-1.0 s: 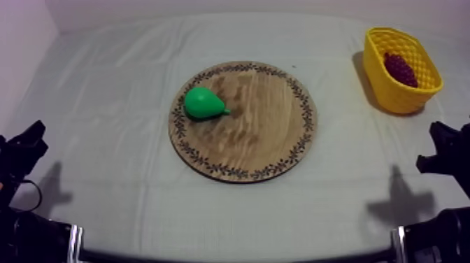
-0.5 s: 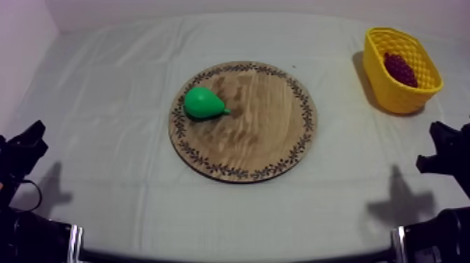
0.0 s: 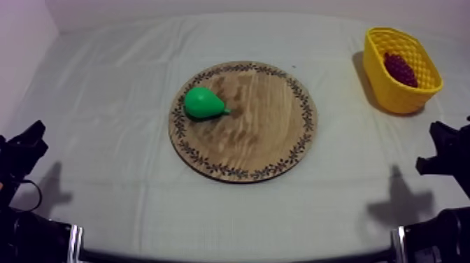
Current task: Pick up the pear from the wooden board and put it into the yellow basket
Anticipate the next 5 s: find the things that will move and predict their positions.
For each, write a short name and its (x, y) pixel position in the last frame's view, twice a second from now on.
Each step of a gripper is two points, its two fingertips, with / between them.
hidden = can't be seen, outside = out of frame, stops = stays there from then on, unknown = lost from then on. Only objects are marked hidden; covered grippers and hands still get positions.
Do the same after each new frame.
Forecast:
robot's right gripper: (436, 129)/(437, 129) (437, 125)/(438, 125) (451, 74)/(452, 74) outside outside outside (225, 9)/(225, 8) (199, 65)/(199, 64) (200, 80)/(204, 64) (195, 96)/(207, 52) (199, 109)/(210, 68)

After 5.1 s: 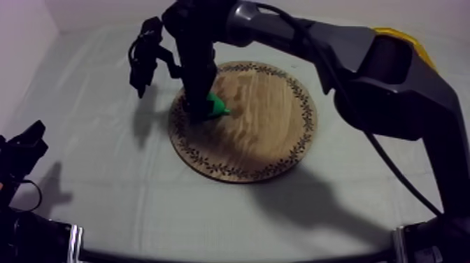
green toy pear: (204, 104) (203, 104) (213, 70) (227, 27) hidden hidden (402, 30) (402, 76) (399, 79) stops
robot's right gripper: (199, 112)/(210, 71) (202, 115)/(211, 78) (198, 102)/(206, 74) (220, 34)/(234, 8) outside outside (392, 24)/(418, 23) (388, 62)/(419, 59) (392, 39)/(425, 37) (413, 29)/(443, 26) (426, 100)/(451, 91)

